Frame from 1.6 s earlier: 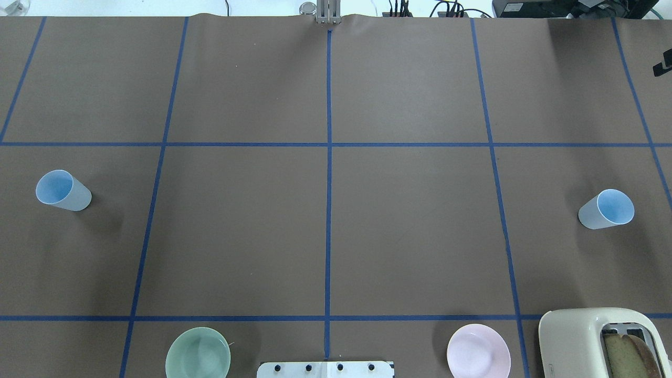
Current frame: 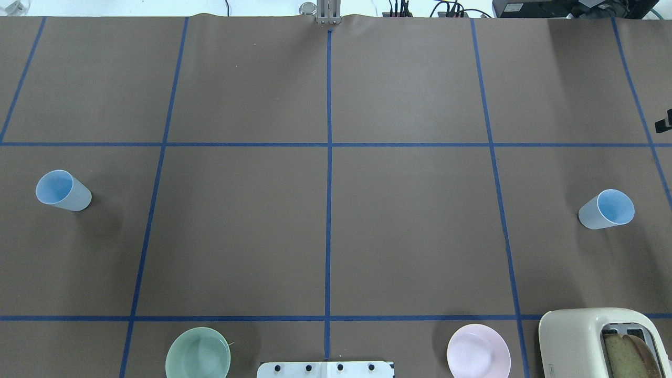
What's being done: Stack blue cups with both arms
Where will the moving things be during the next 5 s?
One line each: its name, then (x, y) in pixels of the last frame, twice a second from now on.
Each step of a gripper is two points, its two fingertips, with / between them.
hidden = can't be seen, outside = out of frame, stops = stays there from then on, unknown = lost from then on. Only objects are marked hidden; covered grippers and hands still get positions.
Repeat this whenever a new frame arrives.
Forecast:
robot's left gripper: outside outside outside/(3, 132) outside/(22, 144) (8, 148)/(39, 153) (19, 159)/(50, 163) (24, 170)/(54, 175) (27, 174)/(56, 178) (35, 177)/(60, 181) (41, 180)/(62, 183) (48, 181)/(60, 183)
robot's right gripper: (659, 126)/outside (639, 152)/outside (634, 174)/outside (634, 185)/outside stops

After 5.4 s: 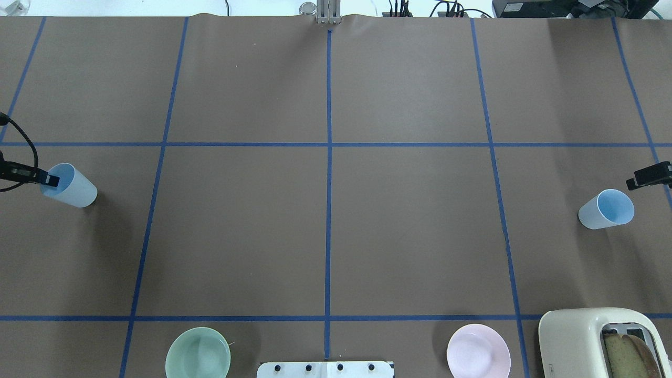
light blue cup: (69, 185) (104, 166) (166, 173) (233, 183) (297, 193) (306, 194) (309, 194) (312, 194) (319, 198) (324, 208) (325, 213)
light blue cup: (606, 209) (606, 209) (606, 209) (606, 209) (606, 209) (606, 209) (606, 209) (596, 199) (577, 183) (558, 162) (553, 153)
robot's left gripper: (57, 181)/(58, 181) (85, 164)/(87, 164) (182, 160)/(183, 160) (248, 181)/(249, 181) (279, 194)/(281, 194) (291, 195)/(292, 195) (291, 195)/(293, 195) (294, 194)/(295, 194) (303, 199)/(304, 199) (307, 210)/(308, 210) (310, 218)/(311, 218)
robot's right gripper: (630, 185)/(667, 183) (627, 188)/(665, 187) (625, 196)/(662, 194) (618, 193)/(655, 191) (614, 196)/(650, 193) (611, 198)/(647, 196) (609, 199)/(638, 197) (614, 197)/(615, 196) (593, 178)/(594, 178) (571, 153)/(572, 153) (563, 141)/(564, 141)

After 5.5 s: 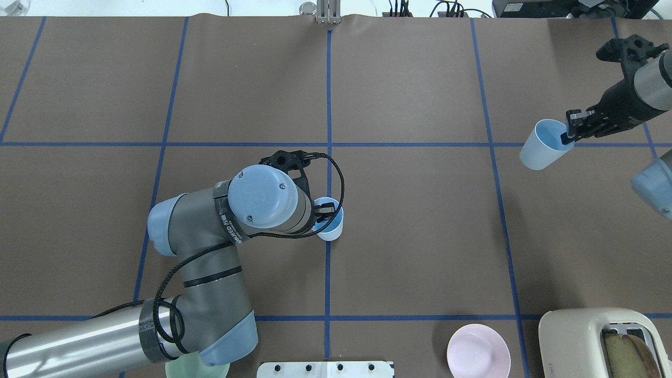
light blue cup: (547, 145) (545, 140) (535, 121) (479, 114) (424, 126) (392, 140) (368, 158) (355, 174) (347, 191) (342, 203) (335, 205)
robot's left gripper: (310, 220)/(312, 220) (301, 222)/(322, 218) (282, 218)/(325, 213) (214, 169)/(259, 168) (112, 117)/(157, 122) (33, 102)/(75, 109) outside/(23, 100) outside outside outside outside
robot's right gripper: (563, 140)/(564, 140) (563, 138)/(564, 138) (554, 119)/(555, 119) (499, 113)/(501, 113) (444, 126)/(445, 127) (409, 140)/(410, 141) (387, 160)/(388, 160) (373, 175)/(374, 176) (363, 195)/(365, 195) (361, 208)/(362, 208) (356, 209)/(357, 209)

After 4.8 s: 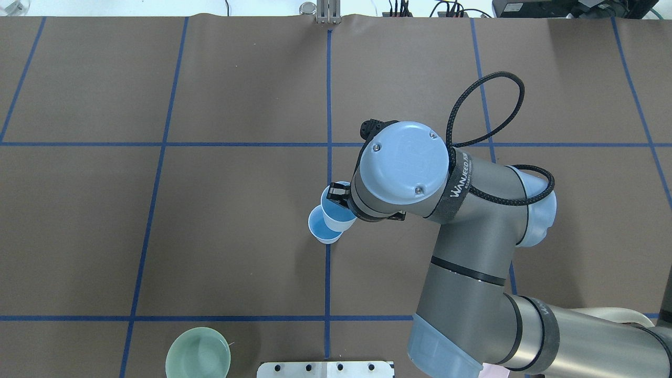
light blue cup: (339, 207) (331, 204) (331, 206) (330, 206) (329, 207) (327, 210) (327, 212) (326, 212) (326, 212) (326, 217) (327, 222)
robot's right gripper: (359, 210)/(360, 210) (350, 207)/(351, 208) (351, 208)/(352, 208) (352, 208)/(354, 208) (349, 210)/(350, 211) (348, 212)/(350, 213) (347, 214)/(348, 215) (347, 216)/(348, 216) (345, 214)/(346, 215) (343, 212)/(347, 213) (331, 205)/(363, 212)

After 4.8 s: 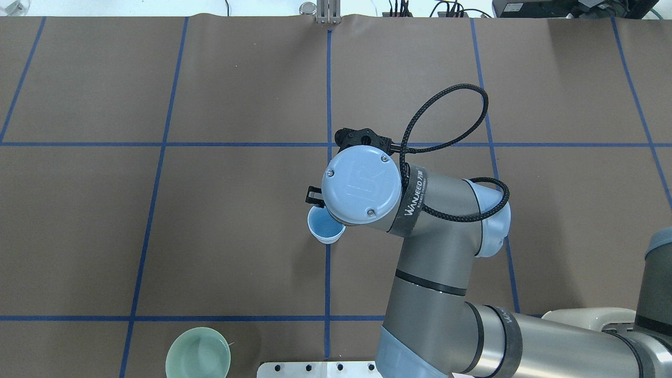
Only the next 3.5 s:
robot's right gripper: (337, 207)/(356, 211) (333, 194)/(378, 202) (378, 155)/(426, 159) (455, 115)/(504, 113) (575, 78)/(623, 70) (660, 67)/outside outside outside

